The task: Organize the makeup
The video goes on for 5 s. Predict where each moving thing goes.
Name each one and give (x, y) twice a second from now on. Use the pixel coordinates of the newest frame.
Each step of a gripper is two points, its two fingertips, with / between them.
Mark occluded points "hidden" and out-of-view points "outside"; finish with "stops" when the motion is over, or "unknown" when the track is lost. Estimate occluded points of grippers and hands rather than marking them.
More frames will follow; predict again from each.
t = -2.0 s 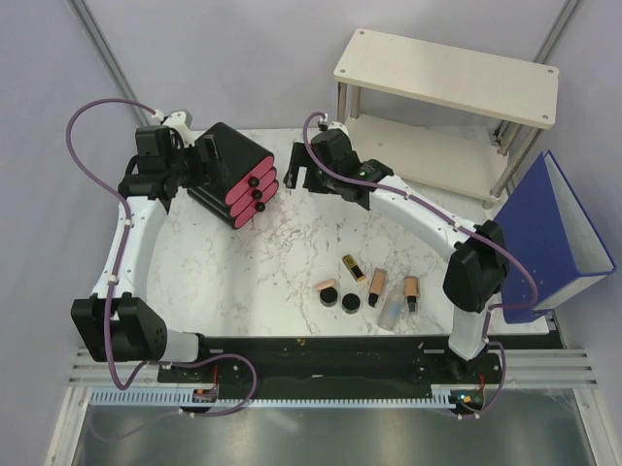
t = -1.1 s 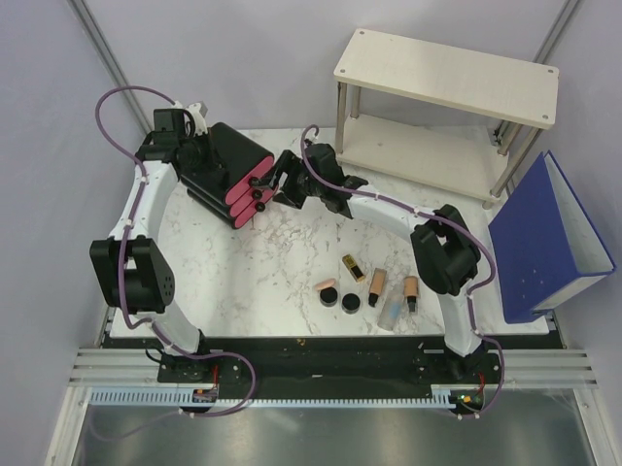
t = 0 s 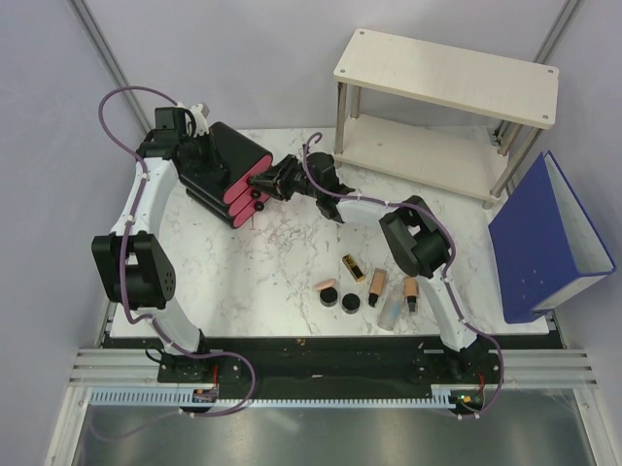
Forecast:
pink drawer with black knob: (235, 167) (238, 170) (254, 185) (258, 188) (260, 189) stops
beige foundation tube with black cap: (376, 287) (376, 287) (376, 287) (376, 287) (376, 287) (376, 287) (376, 287) (376, 287) (370, 272) (330, 211) (282, 187)
robot's right gripper: (252, 181)/(255, 187) (256, 185)/(259, 191) (275, 203)/(279, 208) (279, 207)/(283, 212) (279, 213)/(287, 220) (320, 240)/(335, 241) (362, 258)/(380, 256) (371, 274)/(389, 273) (372, 276)/(380, 275) (328, 194)/(337, 196) (279, 175)/(287, 178)

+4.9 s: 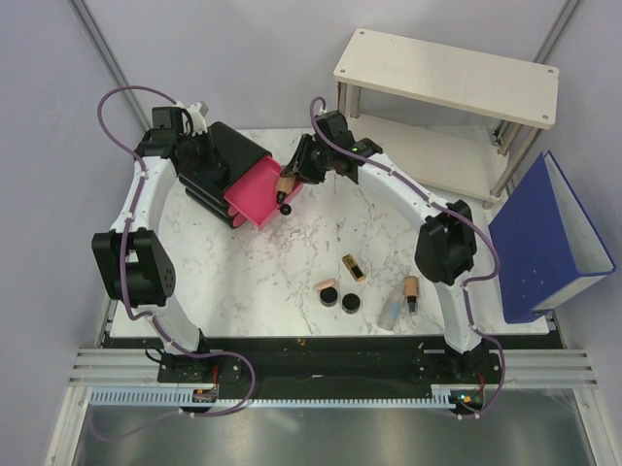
beige foundation tube with black cap: (285, 186) (265, 191) (265, 200) (269, 203) stops
beige foundation pump bottle: (411, 293) (411, 293) (411, 293) (411, 293) (411, 293) (411, 293) (411, 293) (411, 293) (411, 291) (411, 281) (373, 213)
robot's right gripper: (284, 175)/(292, 179) (260, 176)/(267, 180) (265, 192)/(273, 196) (268, 194)/(277, 198) (267, 188)/(282, 195) (297, 166)/(315, 171) (402, 263)/(421, 265) (410, 287)/(430, 289) (405, 285)/(423, 287) (408, 285)/(420, 286) (380, 198)/(392, 199)

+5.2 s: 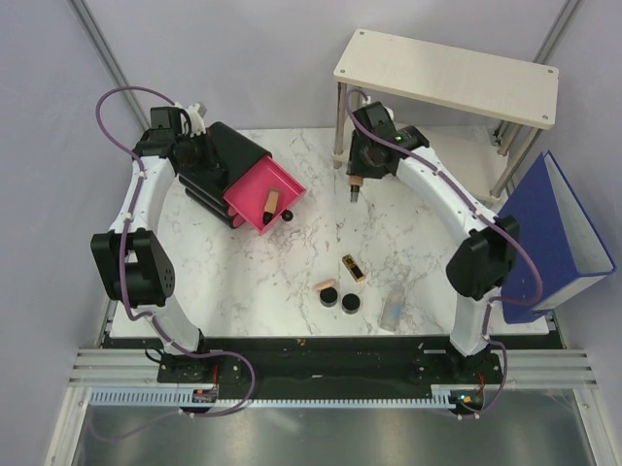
beige foundation pump bottle: (356, 183) (285, 186) (259, 193) (258, 196) (260, 201) stops
clear plastic bottle: (392, 308) (392, 308) (392, 308) (392, 308) (392, 308) (392, 308) (392, 308) (391, 306) (377, 283) (308, 200) (253, 178)
robot's right gripper: (351, 173)/(363, 175) (279, 174)/(290, 175) (254, 181)/(264, 183) (252, 184)/(264, 186) (257, 184)/(272, 187) (305, 167)/(323, 170) (377, 286)/(399, 286) (385, 307)/(404, 307) (372, 281)/(383, 281) (302, 194)/(313, 197) (242, 174)/(251, 179)

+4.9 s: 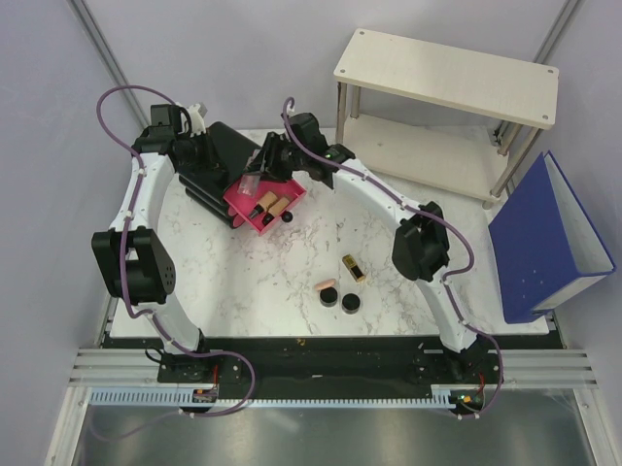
pink drawer with black knob: (263, 193) (263, 193) (263, 193) (263, 193) (263, 193) (263, 193) (263, 193) (263, 193) (263, 193) (251, 183) (238, 170)
beige foundation tube with black cap: (275, 210) (275, 210) (275, 210) (275, 210) (275, 210) (275, 210) (275, 210) (275, 210) (275, 209) (264, 193) (253, 181)
beige foundation pump bottle: (262, 204) (262, 204) (262, 204) (262, 204) (262, 204) (262, 204) (262, 204) (262, 204) (263, 203) (252, 189) (247, 181)
robot's right gripper: (248, 172)/(257, 176) (248, 180)/(257, 184) (247, 183)/(260, 188) (248, 173)/(265, 179) (285, 178)/(300, 184) (302, 220)/(317, 221) (291, 219)/(305, 218) (283, 220)/(297, 218) (284, 222)/(292, 221) (275, 200)/(283, 199) (255, 188)/(263, 188)

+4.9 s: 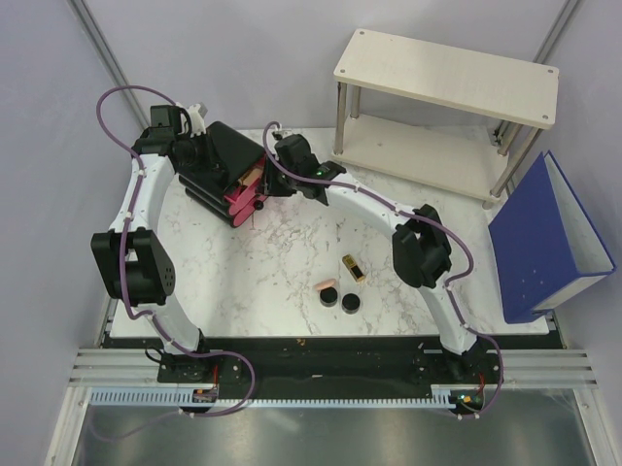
pink drawer with black knob: (237, 180) (237, 180) (237, 180) (237, 180) (237, 180) (237, 180) (237, 180) (237, 180) (240, 181) (244, 185) (256, 195)
robot's right gripper: (260, 190)/(267, 190) (247, 184)/(254, 186) (253, 191)/(263, 196) (256, 189)/(256, 189) (251, 191)/(251, 191) (262, 198)/(268, 203) (259, 190)/(265, 197) (256, 190)/(262, 197) (254, 190)/(258, 196) (262, 197)/(266, 202) (278, 210)/(282, 215)

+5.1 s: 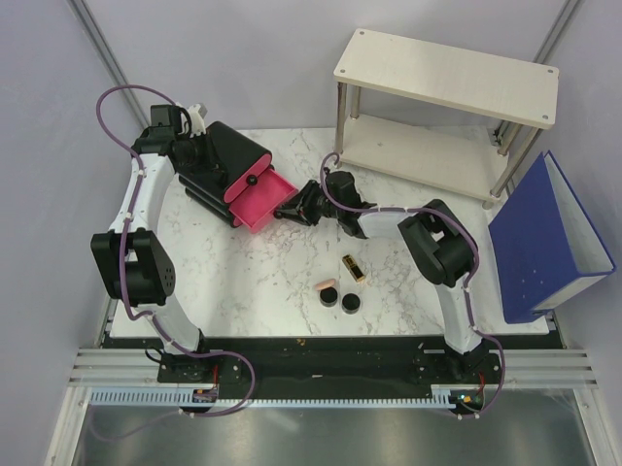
small round black jar: (351, 303) (351, 303) (351, 303) (351, 303) (351, 303) (347, 304) (346, 296) (320, 266) (302, 252) stops
round peach powder puff: (325, 284) (325, 284) (325, 284) (325, 284) (325, 284) (325, 284) (324, 283) (318, 277) (312, 274) stops
robot's right gripper: (279, 211)/(283, 216) (287, 216)/(297, 223) (318, 225)/(333, 225) (344, 280)/(363, 273) (348, 300)/(368, 291) (338, 308)/(357, 298) (342, 302)/(351, 297) (310, 261)/(319, 255) (290, 260)/(299, 257) (292, 251)/(309, 248) (298, 246)/(316, 242)

